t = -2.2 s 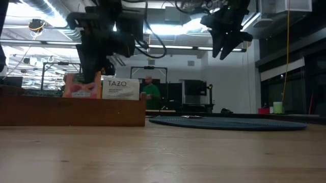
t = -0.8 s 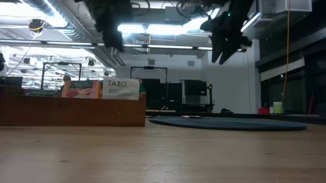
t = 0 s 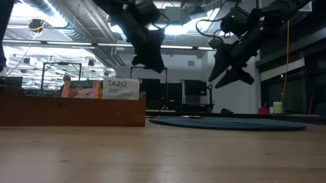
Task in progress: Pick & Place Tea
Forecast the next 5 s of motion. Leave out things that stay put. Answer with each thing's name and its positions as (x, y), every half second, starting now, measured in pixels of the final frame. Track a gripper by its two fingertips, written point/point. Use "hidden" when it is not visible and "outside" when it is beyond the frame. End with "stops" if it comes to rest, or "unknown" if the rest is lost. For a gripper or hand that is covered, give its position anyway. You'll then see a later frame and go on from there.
round blue mat: (228, 123) (228, 123) (228, 123) (228, 123) (228, 123) (233, 124) (246, 125) stops
robot's left gripper: (161, 71)/(164, 69) (150, 80)/(153, 78) (151, 85)/(153, 84) (146, 101)/(149, 101) (144, 116)/(147, 115) (142, 120)/(145, 119) (148, 116)/(151, 115) (141, 97)/(144, 96) (137, 118)/(139, 118) (133, 124)/(134, 124) (134, 124)/(134, 124)
robot's right gripper: (209, 82)/(215, 88) (195, 69)/(199, 76) (178, 68)/(182, 73) (180, 70)/(184, 75) (180, 70)/(184, 75) (183, 73)/(187, 79) (188, 84)/(193, 91) (185, 82)/(190, 88) (183, 81)/(188, 87) (170, 90)/(175, 97) (163, 106)/(170, 112)

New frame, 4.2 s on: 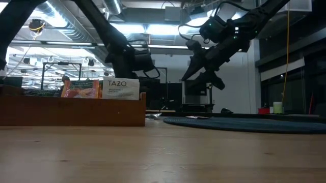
dark foil tea packet: (151, 116) (151, 117) (151, 117) (152, 117) (152, 116) (150, 110) (148, 92) (145, 75) (143, 70) (140, 66) (138, 62)
robot's left gripper: (132, 124)/(132, 124) (133, 124)/(134, 124) (134, 124)/(134, 124) (137, 123)/(137, 123) (141, 121)/(141, 121) (138, 97)/(138, 97) (141, 76)/(141, 75) (134, 71)/(134, 61) (134, 60)/(134, 49) (142, 55)/(141, 46) (138, 63)/(139, 57)
robot's right gripper: (182, 81)/(187, 88) (165, 93)/(171, 99) (161, 110)/(167, 116) (159, 110)/(165, 117) (160, 112)/(163, 115) (160, 112)/(161, 113) (146, 93)/(146, 93) (147, 65)/(147, 65) (153, 64)/(153, 65) (145, 57)/(145, 57) (142, 53)/(142, 54)

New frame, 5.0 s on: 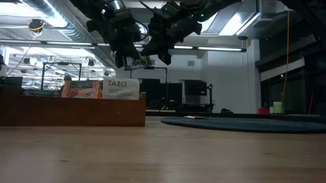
dark foil tea packet: (138, 62) (138, 52) (138, 42) (135, 32) (131, 26) (130, 25) (130, 25) (130, 26) (132, 28) (134, 31) (134, 33)
robot's left gripper: (138, 63)/(139, 57) (137, 61)/(137, 60) (140, 47)/(140, 47) (133, 26)/(133, 26) (133, 19)/(133, 19) (133, 20)/(133, 18) (133, 21)/(133, 19) (132, 22)/(132, 20) (129, 18)/(129, 16) (128, 18)/(128, 15) (125, 23)/(123, 15)
robot's right gripper: (142, 53)/(142, 54) (141, 51)/(142, 54) (151, 42)/(152, 50) (139, 32)/(141, 40) (134, 21)/(135, 27) (135, 23)/(135, 23) (135, 23)/(135, 23) (138, 30)/(138, 30) (146, 39)/(146, 39) (147, 38)/(147, 38) (143, 35)/(143, 35)

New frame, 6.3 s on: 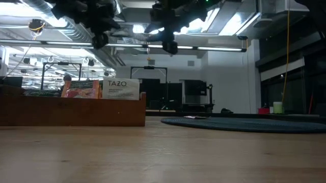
orange tea packet: (80, 96) (80, 96) (80, 96) (80, 96) (78, 96) (74, 96) stops
dark foil tea packet: (127, 33) (97, 46) (67, 59) (43, 74) (38, 87) (32, 91) (28, 94) (28, 98) stops
robot's left gripper: (119, 27)/(119, 27) (86, 12)/(86, 12) (57, 35)/(57, 35) (45, 69)/(45, 69) (40, 83)/(40, 83) (28, 89)/(28, 85) (59, 49)/(59, 42) (94, 44)/(95, 37) (127, 64)/(128, 59) (134, 82)/(137, 80) (129, 100)/(130, 99)
robot's right gripper: (146, 32)/(147, 40) (160, 34)/(162, 41) (167, 43)/(168, 49) (167, 43)/(168, 49) (167, 44)/(168, 49) (167, 44)/(168, 50) (177, 53)/(179, 58) (181, 59)/(182, 63) (187, 76)/(190, 80) (179, 76)/(182, 81) (165, 64)/(168, 69)

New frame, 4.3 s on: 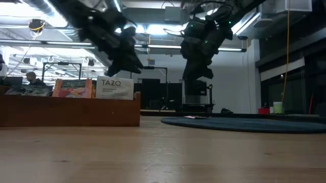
robot's left gripper: (140, 72)/(143, 68) (130, 90)/(132, 89) (126, 105)/(126, 105) (126, 116)/(126, 116) (131, 118)/(131, 118) (140, 118)/(140, 118) (145, 118)/(145, 118) (146, 118)/(146, 118) (140, 117)/(140, 117) (141, 123)/(141, 123) (136, 125)/(136, 125)
robot's right gripper: (184, 79)/(186, 83) (171, 70)/(174, 75) (164, 63)/(167, 68) (164, 63)/(167, 68) (169, 68)/(172, 73) (174, 75)/(178, 80) (175, 94)/(179, 99) (170, 94)/(174, 99) (168, 92)/(172, 98) (167, 92)/(172, 98) (163, 103)/(169, 109)

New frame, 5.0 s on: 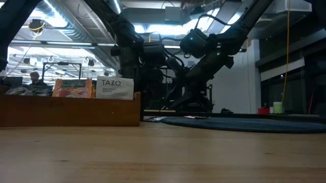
dark foil tea packet: (154, 119) (148, 119) (149, 117) (150, 116) (151, 116) (152, 115) (149, 115) (145, 111) (143, 94) (144, 69) (144, 44)
round blue mat: (247, 125) (247, 125) (247, 125) (247, 125) (244, 124) (241, 124) (240, 124) (238, 124) stops
pink tea packet: (196, 117) (196, 117) (196, 117) (196, 117) (194, 117) (192, 117) (191, 117) stops
robot's left gripper: (136, 125)/(136, 125) (138, 110)/(138, 110) (138, 109)/(138, 109) (135, 123)/(135, 123) (135, 123)/(135, 123) (135, 124)/(135, 124) (136, 121)/(136, 121) (134, 100)/(134, 100) (139, 46)/(139, 46) (128, 35)/(128, 35) (122, 46)/(123, 40)
robot's right gripper: (163, 103)/(169, 109) (163, 104)/(169, 110) (163, 104)/(169, 110) (163, 103)/(169, 110) (164, 103)/(170, 108) (156, 110)/(161, 116) (156, 110)/(159, 113) (155, 108)/(155, 108) (150, 95)/(150, 95) (156, 63)/(156, 63) (155, 42)/(155, 42)

